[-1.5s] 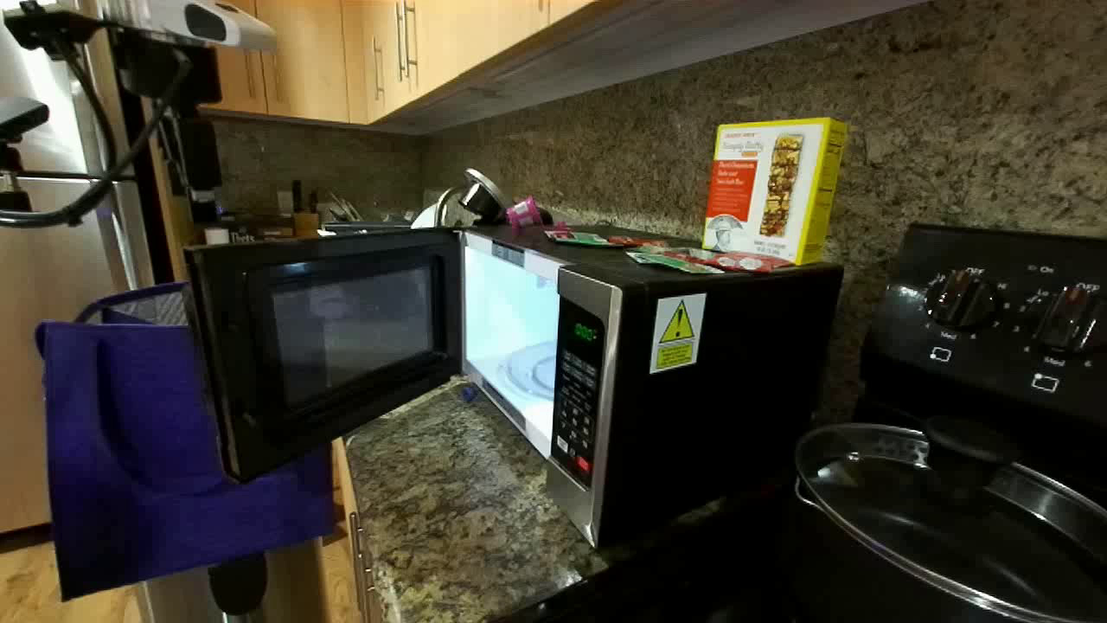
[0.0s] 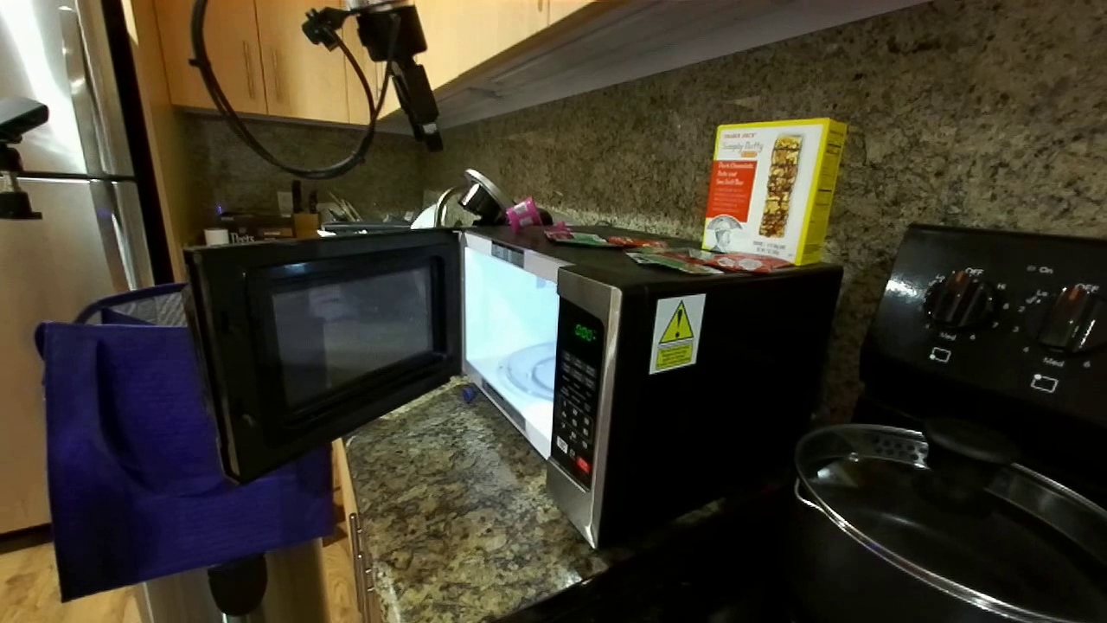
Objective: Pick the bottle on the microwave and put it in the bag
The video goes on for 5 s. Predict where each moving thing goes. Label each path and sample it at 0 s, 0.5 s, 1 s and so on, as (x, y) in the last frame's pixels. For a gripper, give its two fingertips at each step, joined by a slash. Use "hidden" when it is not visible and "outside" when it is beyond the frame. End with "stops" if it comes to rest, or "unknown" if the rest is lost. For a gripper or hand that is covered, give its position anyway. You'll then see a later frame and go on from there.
small pink bottle: (531, 216) (531, 216) (531, 216) (531, 216) (531, 216) (531, 216) (531, 216) (529, 215) (491, 191) (392, 151) (248, 183)
gripper: (437, 151)/(426, 141) (462, 160)/(455, 149) (479, 174)/(475, 161) (492, 198)/(492, 181) (502, 206)/(499, 192) (518, 217)/(512, 203) (523, 218)/(519, 207) (523, 219)/(521, 212) (494, 192)/(489, 187) (382, 139)/(373, 136) (239, 175)/(227, 172)

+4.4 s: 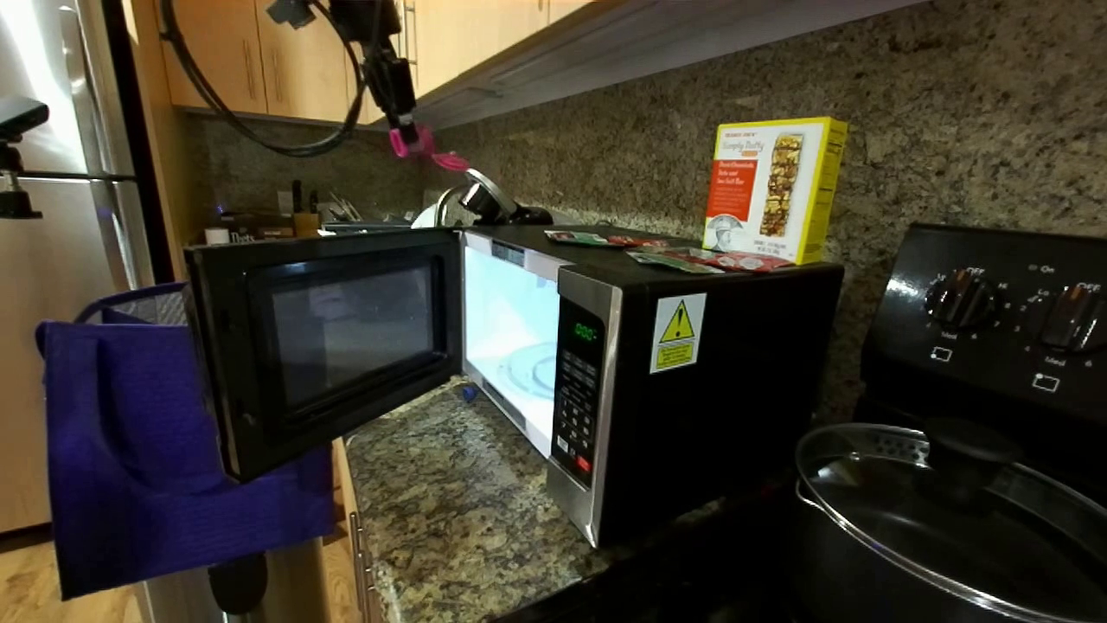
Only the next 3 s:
small pink bottle: (422, 147) (272, 169) (167, 239) (150, 313) hidden hidden hidden
gripper: (411, 143)/(403, 140) (263, 162)/(251, 159) (166, 241)/(147, 235) (160, 319)/(136, 311) (187, 332)/(154, 321) (224, 305)/(168, 287) (260, 239)/(215, 224)

